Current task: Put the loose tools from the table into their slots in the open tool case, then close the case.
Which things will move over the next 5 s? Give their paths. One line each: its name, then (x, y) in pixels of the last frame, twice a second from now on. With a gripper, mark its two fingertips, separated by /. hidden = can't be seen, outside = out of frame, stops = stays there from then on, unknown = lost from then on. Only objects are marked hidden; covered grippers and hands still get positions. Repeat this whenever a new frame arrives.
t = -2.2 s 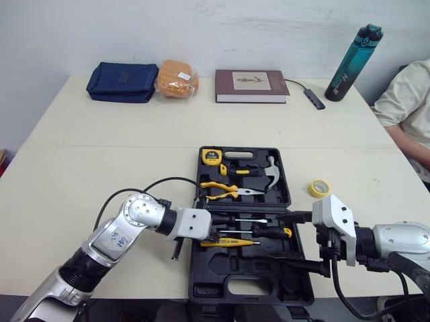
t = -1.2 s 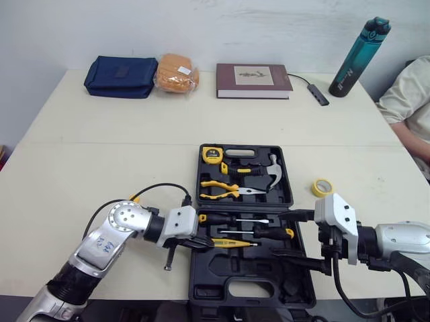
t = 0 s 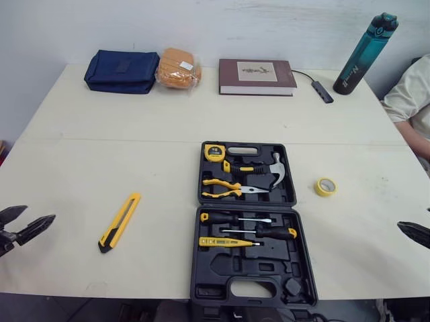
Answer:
yellow utility knife: (119, 223) (119, 223) (119, 223) (117, 222) (137, 220) (193, 223) (243, 250) (252, 261) stops
left gripper: (28, 206)/(56, 215) (63, 199)/(88, 213) (94, 236)/(120, 250) (105, 224)/(125, 235) (133, 218)/(142, 228) (187, 218)/(192, 237) (234, 241)/(235, 262) (241, 252)/(242, 272) (245, 251)/(252, 282) (250, 258)/(253, 277) (253, 263)/(251, 269)
right gripper: (427, 209)/(397, 223) (388, 182)/(362, 201) (272, 167)/(271, 209) (249, 178)/(254, 226) (260, 191)/(264, 237) (287, 218)/(289, 260) (308, 239)/(305, 281) (314, 244)/(309, 284) (316, 245)/(311, 285) (315, 244)/(310, 282) (313, 241)/(307, 279)

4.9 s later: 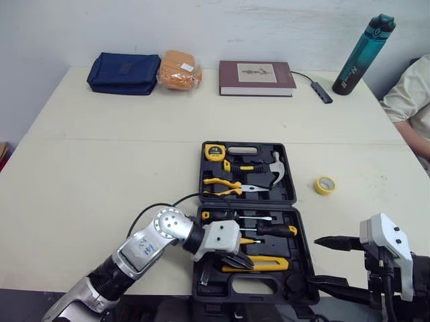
yellow tape roll: (323, 187) (323, 187) (323, 187) (323, 187) (323, 187) (322, 185) (320, 182) (318, 180) (309, 218) (298, 268) (297, 278)
left gripper: (255, 264)/(253, 269) (248, 257)/(245, 269) (199, 210)/(204, 232) (153, 172)/(165, 199) (187, 160)/(193, 196) (222, 157)/(223, 199) (232, 159)/(233, 202) (243, 161)/(243, 205) (244, 187)/(239, 232) (243, 219)/(233, 266) (245, 225)/(230, 273)
right gripper: (313, 241)/(308, 280) (314, 239)/(305, 274) (353, 226)/(334, 251) (405, 223)/(377, 238) (388, 194)/(369, 217) (354, 175)/(345, 199) (338, 176)/(332, 193) (321, 178)/(318, 188) (310, 220)/(308, 230) (300, 272)/(298, 284) (300, 282)/(298, 294)

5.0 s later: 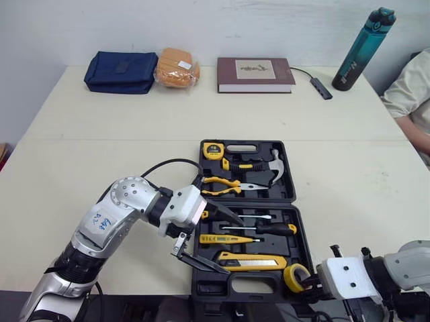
yellow utility knife: (249, 262) (249, 262) (249, 262) (249, 262) (250, 262) (253, 264) (253, 263) (252, 259) (251, 255) (248, 249) (243, 240)
yellow tape roll: (297, 278) (298, 277) (297, 281) (295, 283) (296, 284) (300, 284) (300, 281) (299, 277) (297, 272) (294, 266) (287, 258)
black plastic tool case: (250, 225) (250, 225) (250, 225) (250, 225) (251, 226) (255, 227) (254, 226) (253, 223) (252, 219) (249, 215) (245, 207)
left gripper: (245, 225)/(230, 273) (245, 223)/(232, 271) (247, 222)/(233, 270) (247, 222)/(232, 270) (244, 222)/(229, 270) (242, 222)/(227, 268) (239, 216)/(226, 259) (225, 208)/(217, 237) (211, 200)/(207, 215) (197, 192)/(197, 198) (183, 182)/(185, 190)
right gripper: (300, 282)/(298, 294) (300, 280)/(298, 293) (292, 278)/(293, 287) (286, 281)/(287, 287) (285, 283)/(286, 288) (294, 280)/(295, 285) (297, 268)/(298, 273) (294, 240)/(295, 245) (291, 212)/(293, 217) (294, 191)/(294, 197) (304, 182)/(299, 190)

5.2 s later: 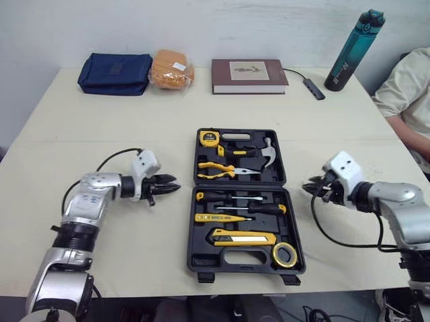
yellow utility knife: (241, 237) (241, 237) (241, 237) (240, 236) (240, 228) (239, 216) (236, 211) (230, 215) hidden hidden hidden
yellow tape roll: (284, 254) (284, 254) (284, 254) (285, 253) (283, 244) (281, 233) (275, 229) (269, 235) hidden hidden hidden
black plastic tool case: (243, 205) (243, 205) (241, 203) (242, 202) (243, 190) (245, 172) (244, 173) (243, 200) (244, 211) (244, 209) (244, 207)
left gripper: (177, 178)/(181, 187) (195, 160)/(195, 164) (200, 163)/(199, 168) (201, 162)/(200, 168) (200, 155)/(201, 160) (197, 143)/(202, 148) (187, 142)/(197, 152) (158, 158)/(171, 176) (144, 164)/(155, 181) (176, 155)/(181, 164) (204, 150)/(205, 153)
right gripper: (308, 178)/(302, 187) (283, 161)/(282, 164) (273, 167)/(274, 171) (276, 164)/(276, 168) (281, 155)/(280, 159) (285, 144)/(282, 149) (290, 154)/(283, 165) (304, 203)/(295, 226) (310, 247)/(307, 269) (293, 257)/(292, 269) (280, 262)/(279, 267)

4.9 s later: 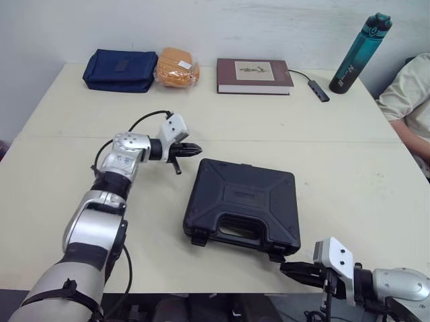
black plastic tool case: (243, 207) (246, 207) (250, 207) (261, 215) (257, 215) (256, 216) (254, 216) (251, 216) (250, 216) stops
left gripper: (202, 148)/(202, 151) (216, 159)/(216, 163) (214, 172)/(214, 176) (247, 155)/(247, 159) (312, 186)/(311, 190) (306, 201)/(304, 205) (306, 201)/(303, 205) (305, 201)/(302, 205) (304, 201)/(301, 205) (302, 201)/(300, 205) (280, 206)/(277, 210)
right gripper: (280, 265)/(279, 270) (279, 251)/(278, 256) (290, 222)/(289, 227) (322, 229)/(321, 233) (328, 231)/(327, 235) (330, 234)/(329, 237) (316, 225)/(315, 228) (309, 219)/(308, 223) (306, 220)/(305, 223) (304, 222)/(303, 225) (302, 237)/(301, 241)

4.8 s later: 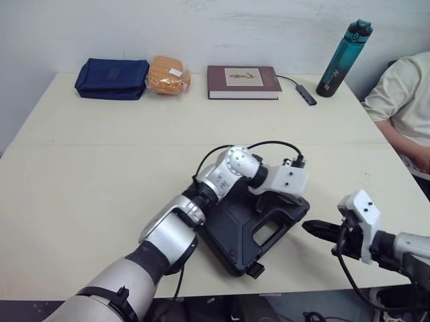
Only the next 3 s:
left gripper: (302, 201)/(299, 205) (248, 213)/(245, 217) (249, 248)/(246, 252) (252, 252)/(249, 255) (250, 248)/(246, 254) (225, 224)/(219, 242) (199, 200)/(191, 231)
right gripper: (303, 223)/(302, 227) (300, 260)/(299, 264) (274, 270)/(273, 275) (262, 277)/(261, 282) (262, 267)/(261, 274) (300, 251)/(295, 270) (338, 235)/(329, 267)

